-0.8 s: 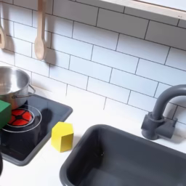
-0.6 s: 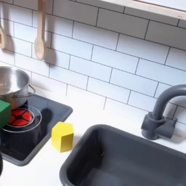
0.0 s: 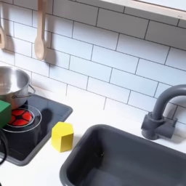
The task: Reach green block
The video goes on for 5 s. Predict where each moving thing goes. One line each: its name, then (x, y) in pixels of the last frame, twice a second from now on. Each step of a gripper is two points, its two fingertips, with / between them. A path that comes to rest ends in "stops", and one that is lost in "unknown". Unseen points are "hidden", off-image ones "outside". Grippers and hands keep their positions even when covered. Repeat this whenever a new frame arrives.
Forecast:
gripper: outside outside outside outside outside/(7, 112) outside/(8, 99) outside/(1, 93) outside outside/(3, 98) outside/(6, 100) outside/(11, 103)

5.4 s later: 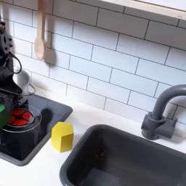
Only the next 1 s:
gripper: outside/(11, 106) outside/(11, 112) outside/(9, 119)

